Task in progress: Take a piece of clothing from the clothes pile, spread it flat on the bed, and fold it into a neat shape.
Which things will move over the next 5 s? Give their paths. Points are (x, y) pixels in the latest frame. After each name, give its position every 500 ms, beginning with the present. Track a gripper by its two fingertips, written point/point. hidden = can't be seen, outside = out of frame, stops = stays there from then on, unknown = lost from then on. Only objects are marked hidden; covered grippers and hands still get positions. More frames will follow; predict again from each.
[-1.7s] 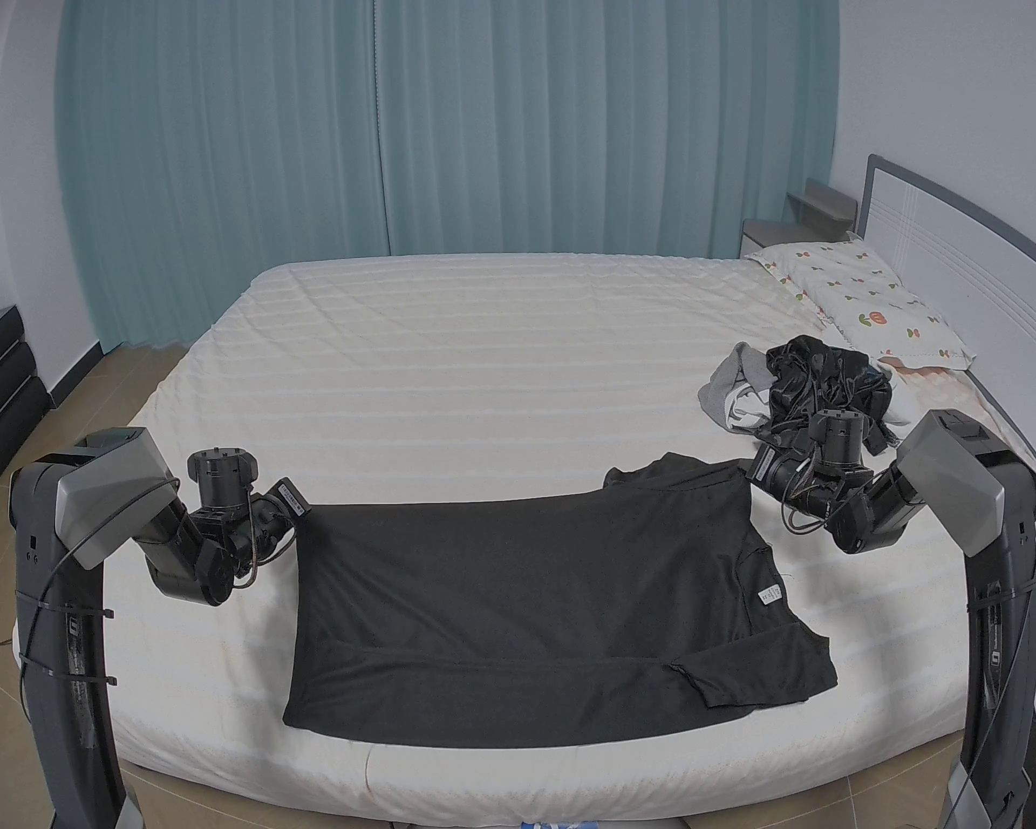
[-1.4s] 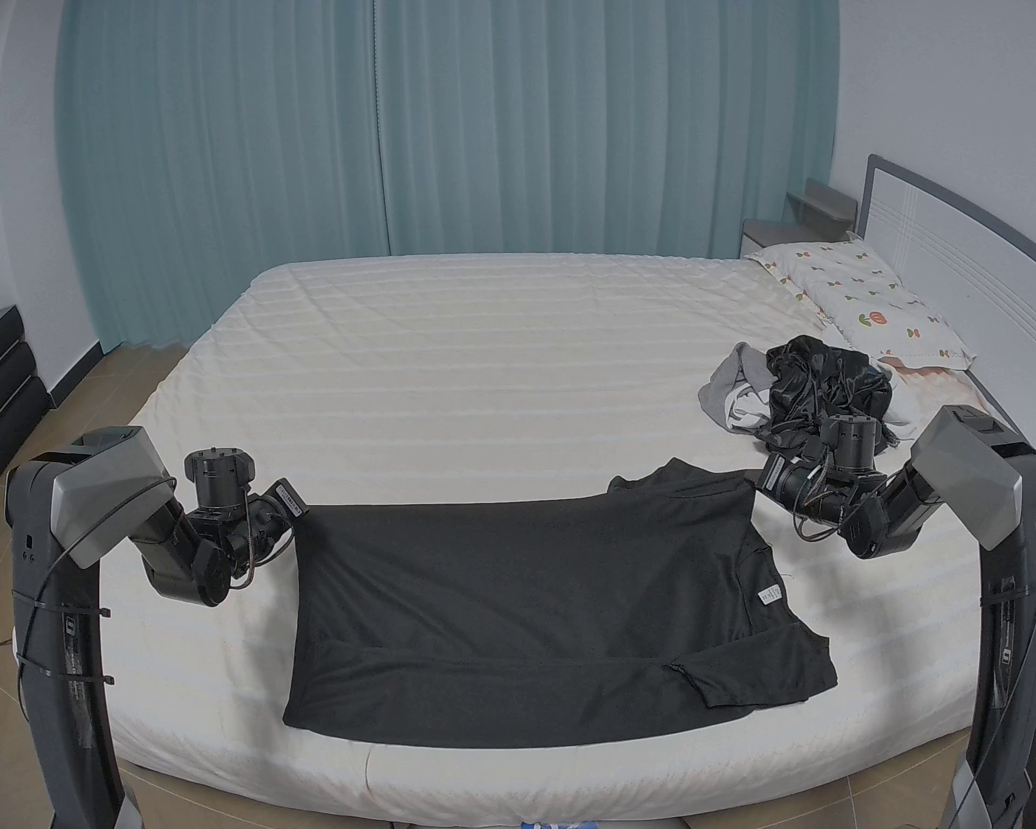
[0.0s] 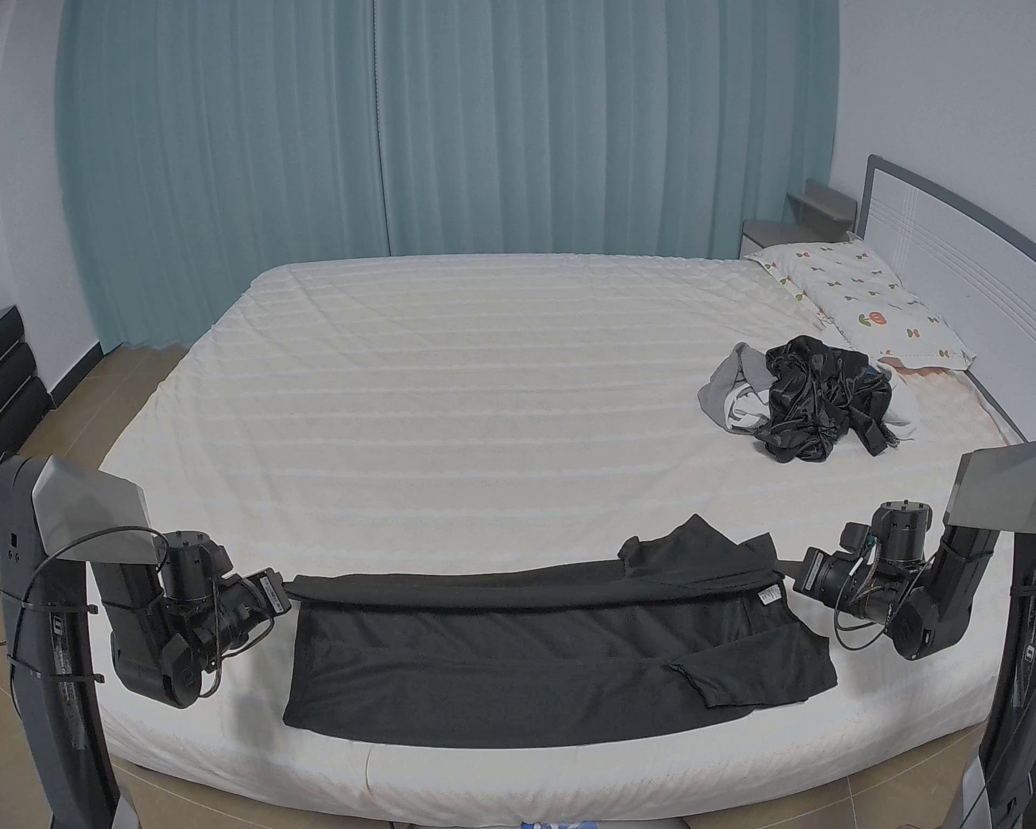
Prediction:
robot's left gripper: (275, 580)/(278, 579) (278, 622)/(282, 622) (283, 643)/(286, 643) (285, 643)/(289, 643) (291, 643)/(294, 643) (283, 646)/(308, 641) (246, 622)/(305, 601) (268, 569)/(321, 539) (284, 583)/(332, 546) (292, 606)/(343, 571) (312, 594)/(315, 592)
robot's right gripper: (781, 562)/(783, 563) (787, 592)/(789, 593) (796, 604)/(798, 605) (793, 608)/(795, 609) (785, 612)/(790, 613) (771, 592)/(810, 606) (791, 551)/(825, 572) (780, 523)/(809, 557) (770, 522)/(796, 559) stops

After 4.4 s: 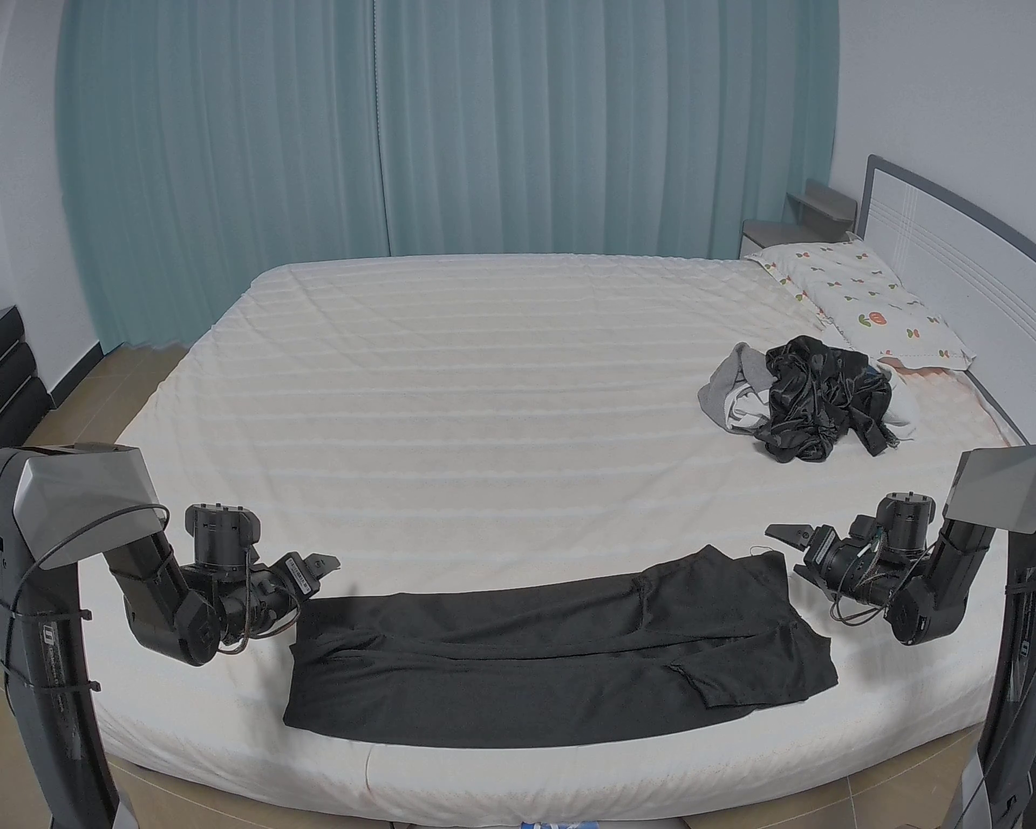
robot's left gripper: (289, 601)/(339, 565) (315, 596)/(319, 594) (305, 585)/(308, 582) (304, 583)/(307, 581) (304, 583)/(307, 581) (297, 573)/(300, 570) (300, 572)/(302, 569) (279, 594)/(320, 552) (263, 576)/(303, 531) stops
robot's right gripper: (772, 525)/(798, 562) (772, 522)/(799, 559) (771, 514)/(797, 551) (764, 519)/(791, 555) (768, 538)/(769, 540) (780, 515)/(782, 518) (779, 518)/(780, 520) (773, 490)/(798, 528) (729, 529)/(760, 555) (728, 548)/(754, 567) (753, 565)/(755, 567)

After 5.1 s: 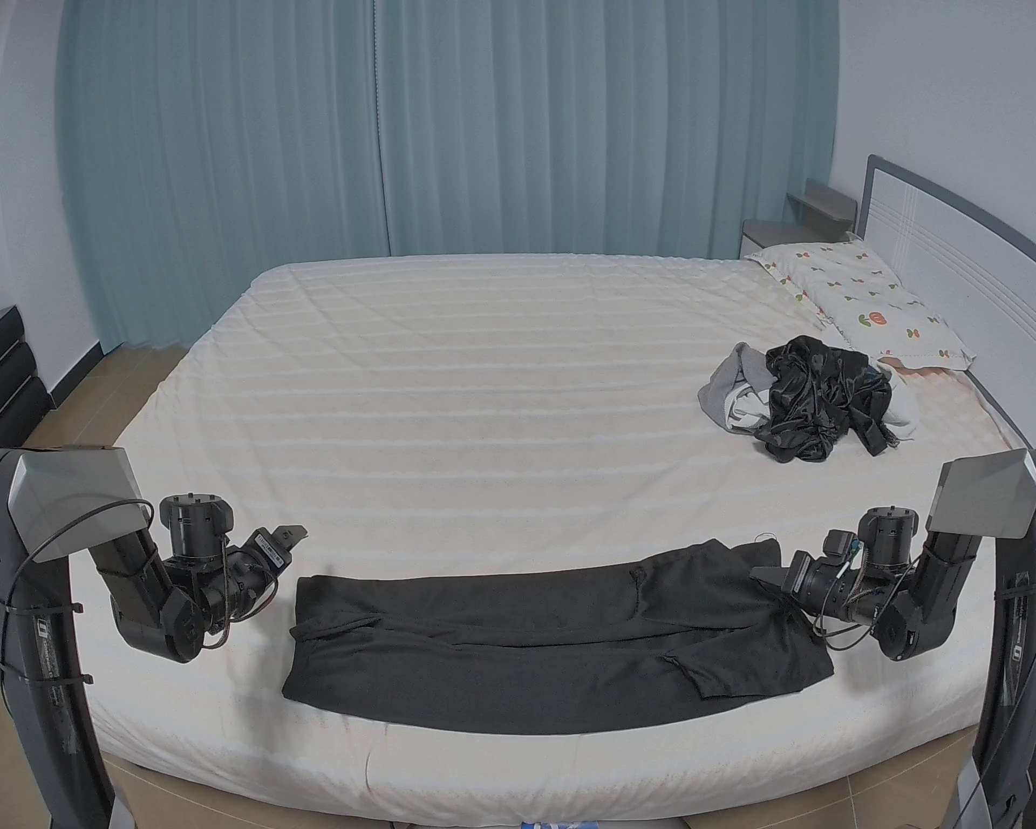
robot's left gripper: (263, 576)/(303, 531) (262, 582)/(303, 538) (259, 583)/(302, 540) (252, 597)/(298, 553) (266, 632)/(320, 593) (276, 645)/(324, 598) (296, 646)/(343, 597) (310, 620)/(315, 614) (304, 603)/(306, 600) (303, 591)/(305, 588) (303, 592)/(306, 589)
robot's right gripper: (758, 566)/(760, 568) (772, 582)/(773, 583) (775, 592)/(778, 594) (762, 551)/(795, 573) (768, 547)/(803, 584) (748, 569)/(786, 613) (741, 580)/(780, 624) (738, 592)/(778, 635) (736, 596)/(773, 645) (718, 586)/(756, 637) (719, 580)/(757, 631)

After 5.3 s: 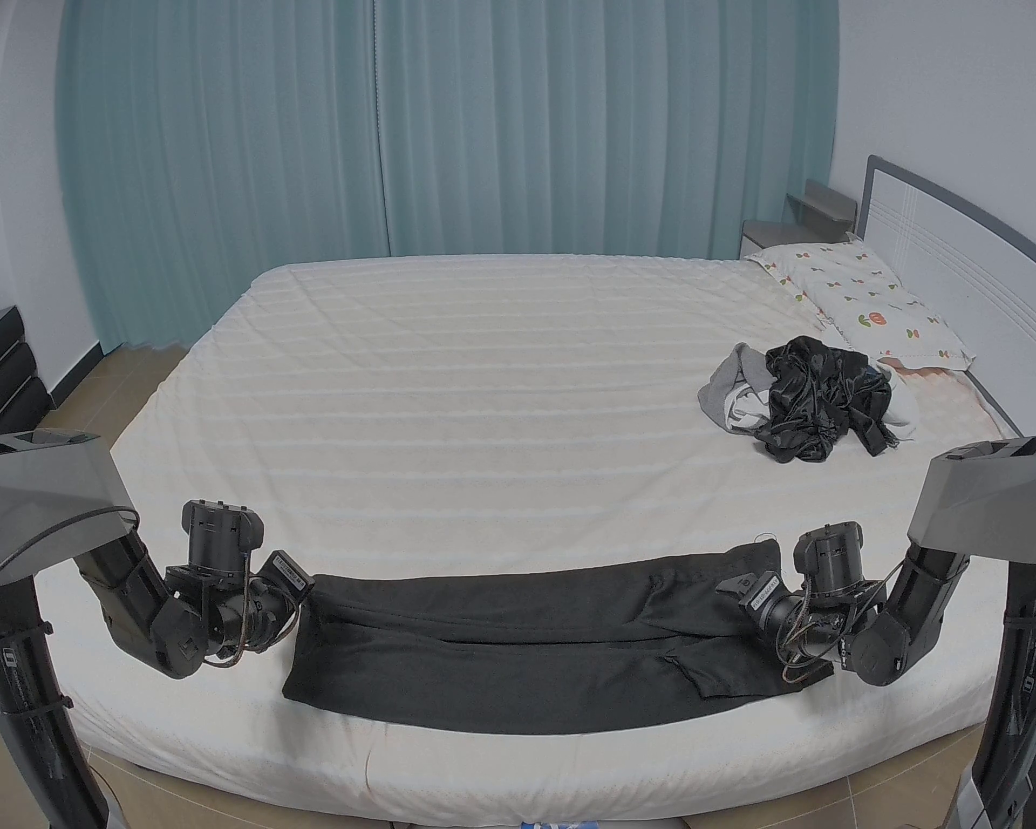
robot's left gripper: (303, 592)/(305, 589) (302, 591)/(304, 588) (300, 556)/(303, 553) (294, 543)/(297, 540) (294, 596)/(296, 594) (299, 625)/(302, 623) (276, 645)/(327, 615) (268, 658)/(327, 631) (279, 675)/(338, 658) (296, 677)/(299, 677) (277, 690)/(280, 690)
robot's right gripper: (726, 586)/(755, 626) (744, 609)/(746, 612) (751, 544)/(753, 547) (756, 523)/(758, 526) (762, 581)/(764, 583) (757, 616)/(759, 618) (736, 600)/(779, 634) (753, 567)/(792, 612) (756, 571)/(793, 616) (757, 580)/(794, 625) (757, 584)/(794, 629)

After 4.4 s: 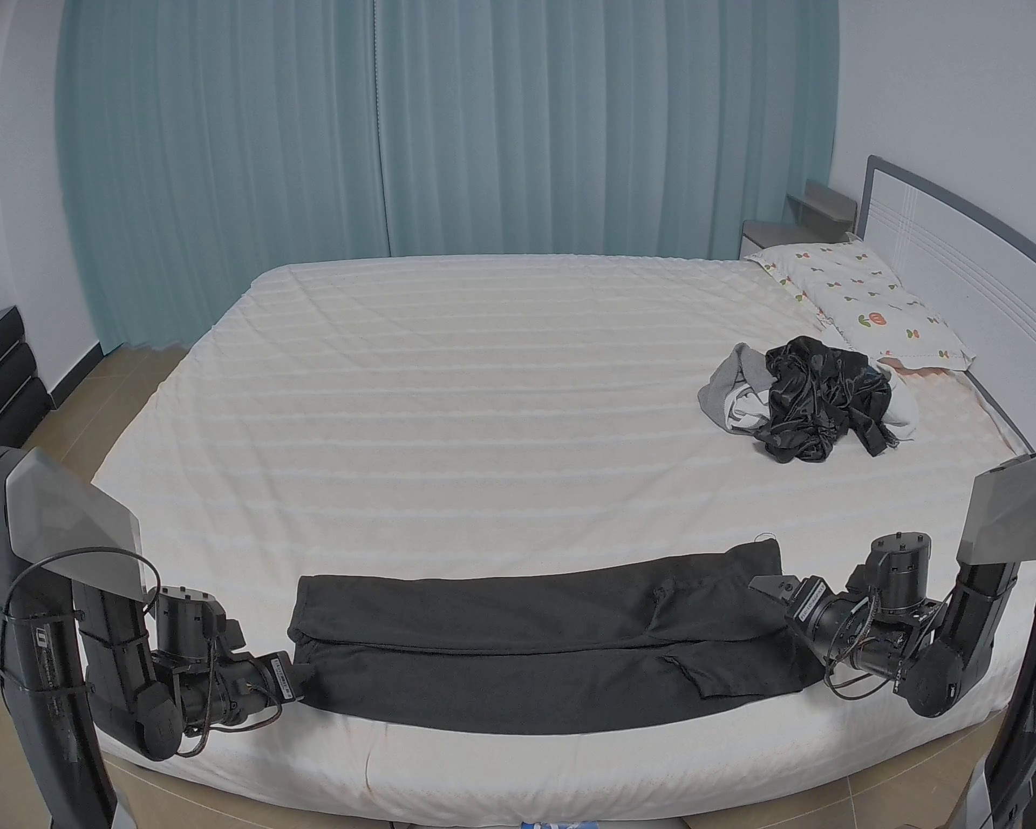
black T-shirt: (560, 644) (559, 645) (559, 646) (559, 646) (559, 646) (559, 646) (559, 646) (559, 646) (559, 640) (559, 630) (559, 620)
robot's left gripper: (298, 672)/(305, 670) (280, 689)/(283, 688) (260, 694)/(297, 689) (261, 640)/(316, 620) (286, 612)/(334, 590) (294, 626)/(341, 612) (300, 638)/(347, 629) (319, 635)/(326, 634) (312, 629)/(315, 628) (311, 622)/(314, 622) (315, 592)/(319, 590)

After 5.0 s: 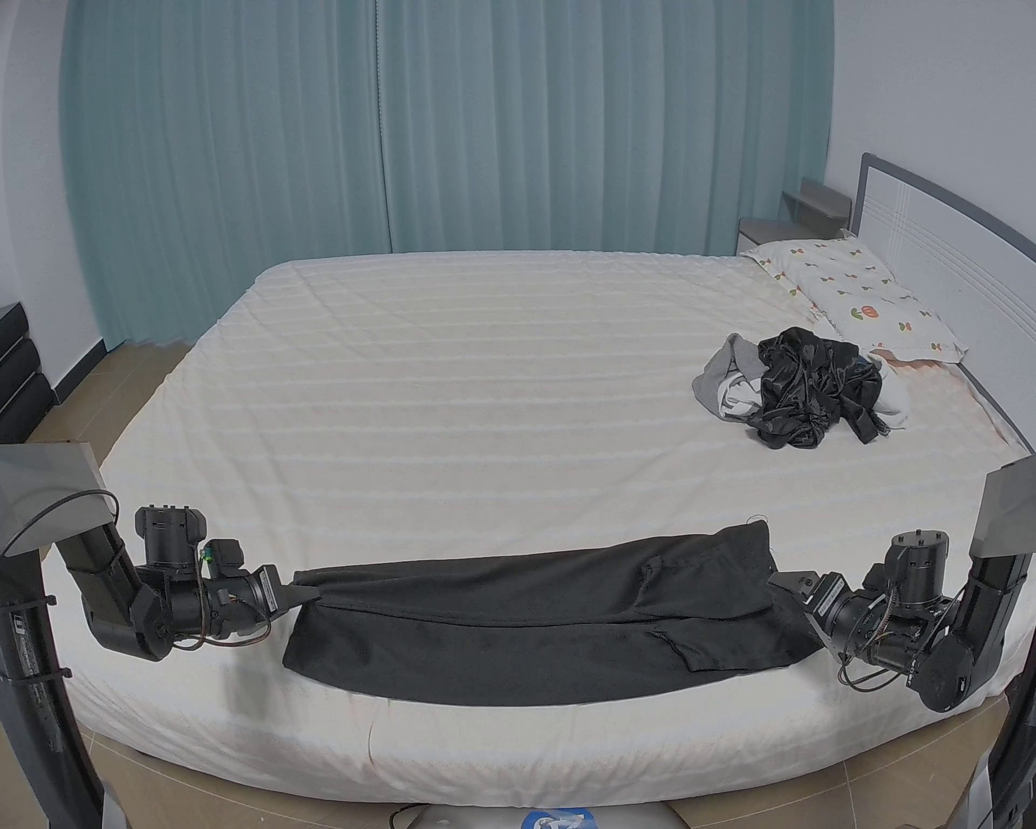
black T-shirt: (559, 620) (560, 620) (561, 619) (562, 619) (524, 621) (486, 623) (439, 623) (418, 628) (416, 631) (416, 630) (442, 631)
robot's left gripper: (315, 592)/(319, 590) (325, 580)/(329, 578) (340, 576)/(344, 574) (352, 578)/(357, 576) (373, 577)/(377, 575) (413, 572)/(418, 570) (458, 560)/(464, 558) (478, 580)/(499, 574) (458, 581)/(525, 542) (385, 624)/(438, 576) (339, 630)/(377, 574)
robot's right gripper: (774, 574)/(807, 621) (775, 574)/(808, 621) (775, 575)/(808, 622) (775, 575)/(808, 622) (774, 576)/(807, 623) (774, 577)/(807, 624) (773, 578)/(806, 624) (773, 579)/(805, 625) (772, 581)/(805, 627) (766, 583)/(800, 629) (727, 600)/(779, 631)

